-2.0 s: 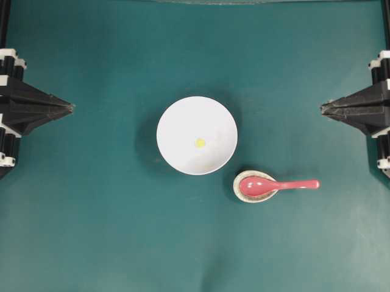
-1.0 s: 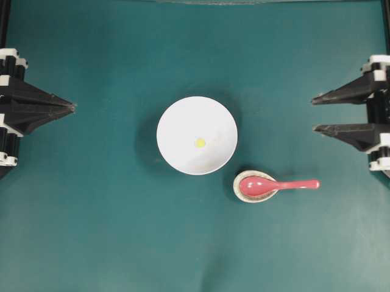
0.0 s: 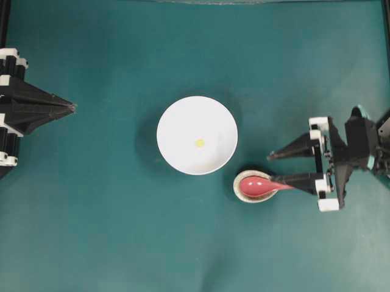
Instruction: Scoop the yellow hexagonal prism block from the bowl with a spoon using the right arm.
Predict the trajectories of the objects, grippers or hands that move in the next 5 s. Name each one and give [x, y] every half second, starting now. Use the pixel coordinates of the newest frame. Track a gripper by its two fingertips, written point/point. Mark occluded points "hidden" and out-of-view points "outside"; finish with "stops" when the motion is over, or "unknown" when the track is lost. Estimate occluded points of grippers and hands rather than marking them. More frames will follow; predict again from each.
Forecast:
right gripper: [268, 157]/[269, 178] [278, 169]/[280, 189] [282, 172]/[283, 192] [283, 174]/[283, 193] [284, 177]/[283, 189] [283, 177]/[283, 191] [283, 177]/[283, 192] [282, 178]/[282, 192] [281, 179]/[281, 191] [285, 182]/[286, 193] [289, 177]/[291, 188]

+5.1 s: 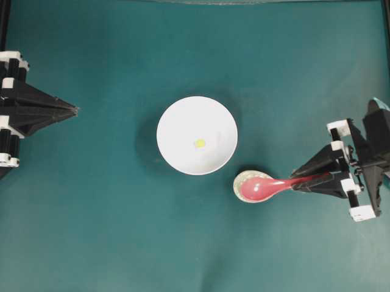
red ceramic spoon: [283, 185] [274, 177] [269, 182] [269, 185] [271, 186] [273, 186] [274, 186] [274, 186] [274, 186] [273, 186] [277, 184]
right gripper: [290, 176]/[292, 187] [285, 169]/[286, 180] [278, 175]/[279, 185] [277, 178]/[279, 188] [279, 175]/[280, 188] [278, 169]/[279, 186] [274, 171]/[277, 188] [276, 177]/[277, 193] [276, 179]/[277, 195] [276, 180]/[277, 192] [280, 178]/[281, 190]

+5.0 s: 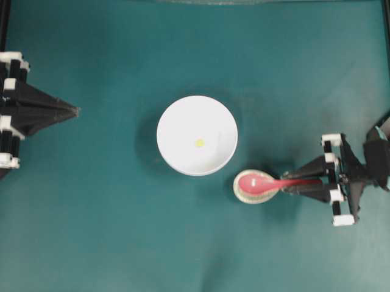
red ceramic spoon: [277, 184] [270, 160] [251, 145] [237, 140] [230, 138] [228, 133] [222, 131] [211, 130] [202, 128] [201, 125] [214, 124]
yellow hexagonal prism block: [200, 143] [200, 143] [200, 143] [200, 143] [200, 143] [200, 143] [199, 143] [195, 145] [192, 147] stops
right gripper: [280, 178]/[282, 190] [275, 153]/[276, 165] [260, 137]/[259, 148] [245, 132]/[244, 142] [236, 130]/[236, 140] [233, 126]/[233, 135] [227, 124]/[227, 133] [216, 124]/[215, 132] [206, 122]/[205, 131] [205, 118]/[204, 128] [220, 118]/[219, 127]

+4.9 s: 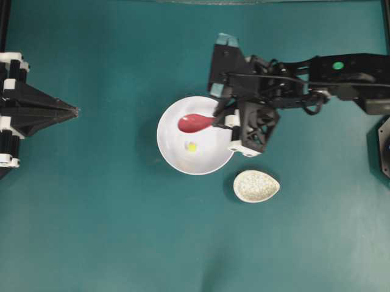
red ceramic spoon: [207, 122] [234, 131] [231, 133] [215, 131] [200, 125] [202, 123] [222, 128] [230, 132] [229, 137] [221, 141] [207, 139]
yellow hexagonal prism block: [192, 147] [192, 147] [192, 147] [192, 147] [192, 147] [192, 147] [192, 147] [192, 147] [192, 147] [189, 146] [181, 142]
right gripper: [214, 116]/[213, 125] [240, 124]/[239, 133] [236, 128]/[235, 136] [221, 126]/[219, 136] [205, 119]/[204, 129] [206, 117]/[205, 127] [226, 122]/[226, 132] [233, 126]/[234, 136] [232, 131]/[233, 141] [225, 135]/[226, 144] [211, 133]/[212, 143]

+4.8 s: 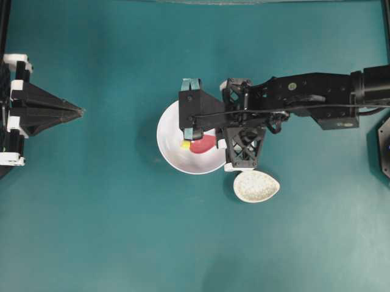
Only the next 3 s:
red ceramic spoon: [212, 141] [201, 137] [195, 135] [195, 134] [195, 133] [197, 132] [207, 124]
yellow hexagonal prism block: [186, 144] [174, 139] [167, 135] [168, 136] [170, 137] [172, 134] [182, 123]
right gripper: [216, 134]/[217, 144] [204, 132]/[205, 142] [197, 130]/[198, 140] [197, 129]/[198, 139] [198, 128]/[198, 137] [201, 126]/[201, 136] [211, 118]/[210, 128]

